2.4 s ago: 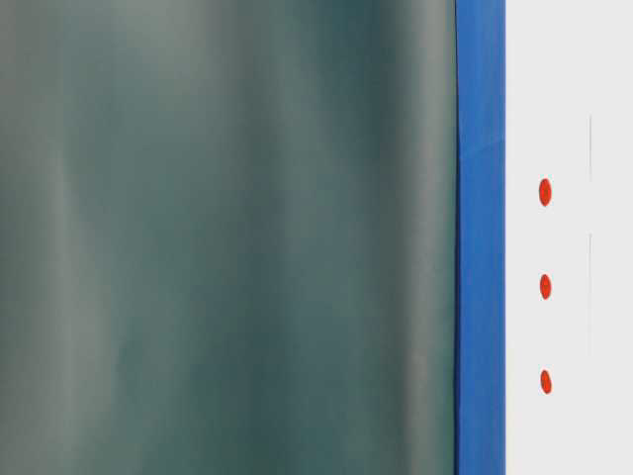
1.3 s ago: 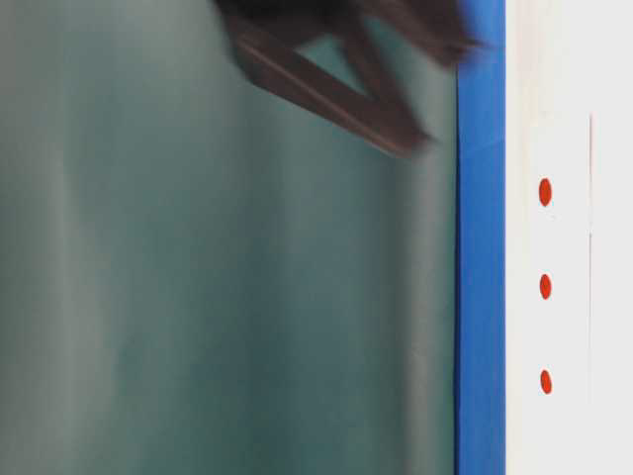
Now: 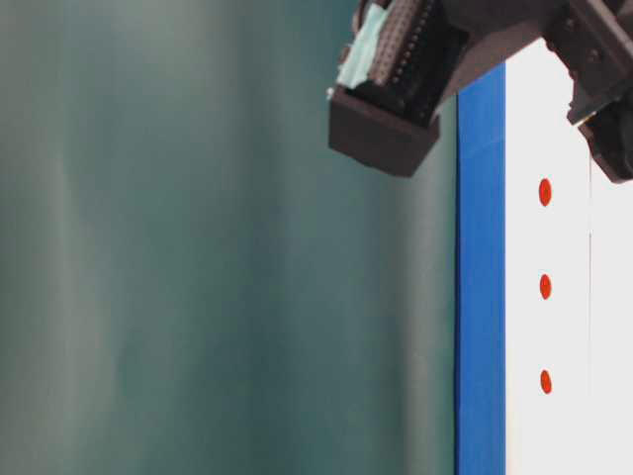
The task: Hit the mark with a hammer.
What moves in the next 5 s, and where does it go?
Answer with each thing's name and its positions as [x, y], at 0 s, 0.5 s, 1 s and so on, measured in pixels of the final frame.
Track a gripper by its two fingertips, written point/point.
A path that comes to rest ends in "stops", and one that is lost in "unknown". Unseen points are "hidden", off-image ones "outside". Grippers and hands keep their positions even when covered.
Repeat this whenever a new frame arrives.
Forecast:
wooden mallet: hidden [554, 381] [469, 360] [380, 316] [300, 306] [229, 322] [211, 329] [227, 327] [223, 327] [223, 327] [215, 326]
right gripper: outside [591, 249]/[564, 249] [502, 234]/[480, 244] [406, 236]/[391, 246] [330, 258]/[303, 254] [263, 276]/[221, 270] [241, 282]/[194, 283] [253, 281]/[207, 285] [250, 282]/[203, 285] [249, 282]/[203, 285] [243, 284]/[197, 286]

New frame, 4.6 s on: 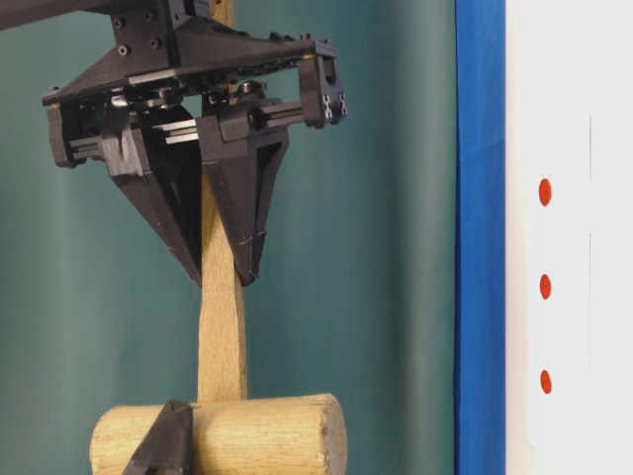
wooden mallet: [223, 327] [215, 326] [216, 327] [223, 330] [231, 340] [229, 348] [230, 348] [232, 348] [251, 344] [255, 315] [279, 273]
right gripper: [249, 282]/[203, 285] [242, 284]/[197, 286] [248, 282]/[192, 286] [267, 279]/[184, 288] [283, 260]/[214, 267] [295, 245]/[261, 247] [297, 244]/[282, 248] [301, 243]/[288, 248] [313, 236]/[302, 242] [317, 207]/[306, 215] [340, 157]/[327, 168]
left gripper: [180, 403]/[188, 408] [181, 395]/[186, 402] [185, 396]/[187, 401] [191, 403]/[189, 402] [201, 429]/[199, 412] [196, 453]/[189, 428] [195, 454]/[188, 429] [194, 454]/[187, 429] [180, 473]/[183, 437] outside outside

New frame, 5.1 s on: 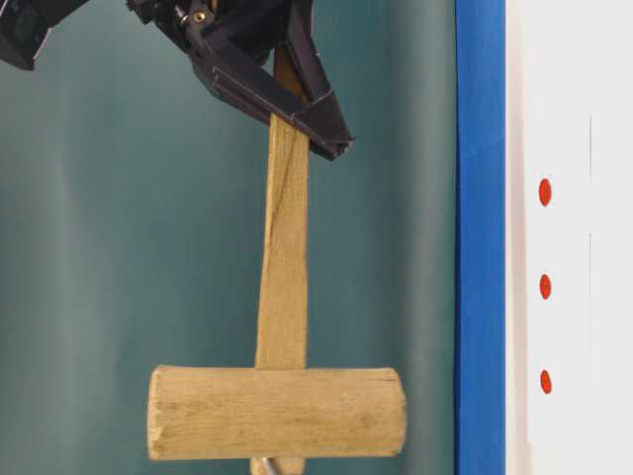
wooden mallet: [285, 263] [280, 267] [329, 271] [430, 265] [288, 233] [304, 168] [477, 143] [472, 119] [467, 94] [411, 82] [282, 90]
right gripper: [345, 145]/[332, 157] [336, 166]/[324, 173] [384, 170]/[373, 176] [488, 165]/[476, 171] [344, 142]/[332, 148] [368, 73]/[356, 81] [549, 43]/[535, 51] outside outside outside outside

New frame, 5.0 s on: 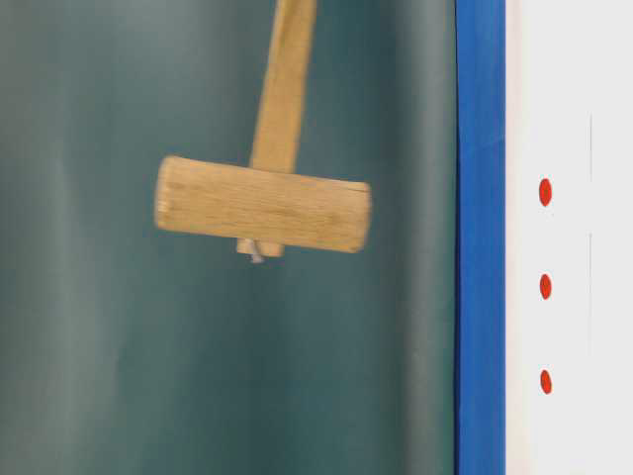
wooden mallet: [282, 89] [284, 127] [295, 231] [307, 339] [308, 342] [308, 342] [315, 344] [324, 347] [329, 350] [292, 341] [274, 338]
right gripper: outside [346, 22]/[334, 30] [354, 123]/[342, 131] [363, 230]/[351, 237] [363, 232]/[351, 238] [363, 232]/[351, 238] [356, 234]/[340, 239] [348, 236]/[325, 240] [311, 229]/[281, 234] [309, 229]/[270, 239] [322, 231]/[279, 240]
left gripper: outside outside outside outside outside [290, 429]/[273, 405] [291, 425]/[276, 403] [292, 420]/[280, 401] [291, 415]/[285, 400] [237, 393]/[278, 396] [214, 386]/[288, 400]

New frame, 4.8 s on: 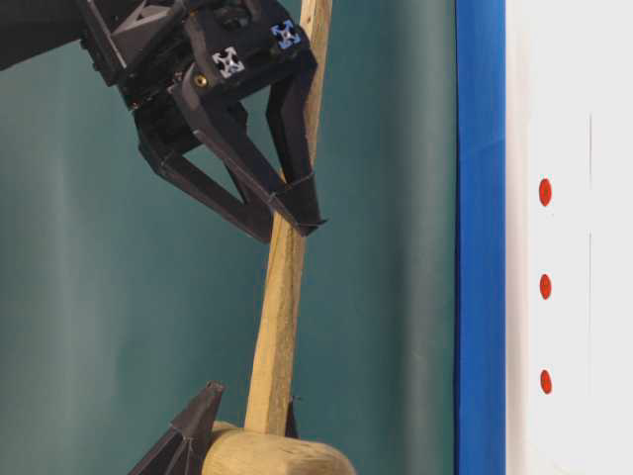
wooden mallet: [275, 338] [272, 338] [272, 338] [291, 311] [311, 283] [310, 253] [365, 287] [504, 312] [606, 328] hidden hidden
right gripper: [312, 230]/[269, 240] [337, 233]/[295, 240] [332, 234]/[309, 244] [337, 213]/[315, 223] [341, 191]/[321, 202] [340, 158]/[320, 172] [391, 143]/[371, 160] [543, 127]/[514, 146] [617, 124]/[607, 152] outside outside
left gripper: [216, 386]/[289, 401] [213, 385]/[288, 400] [212, 384]/[287, 400] [213, 413]/[298, 432] [214, 442]/[308, 464] outside outside outside outside outside outside

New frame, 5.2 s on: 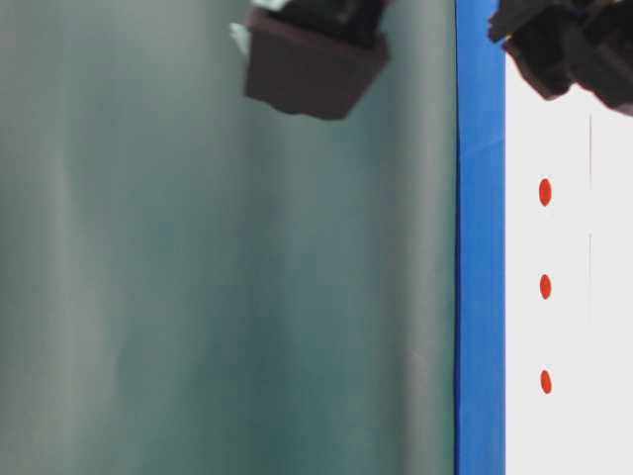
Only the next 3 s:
right gripper: outside outside outside outside [469, 160]/[420, 178] [393, 143]/[365, 160] [257, 5]/[242, 10]

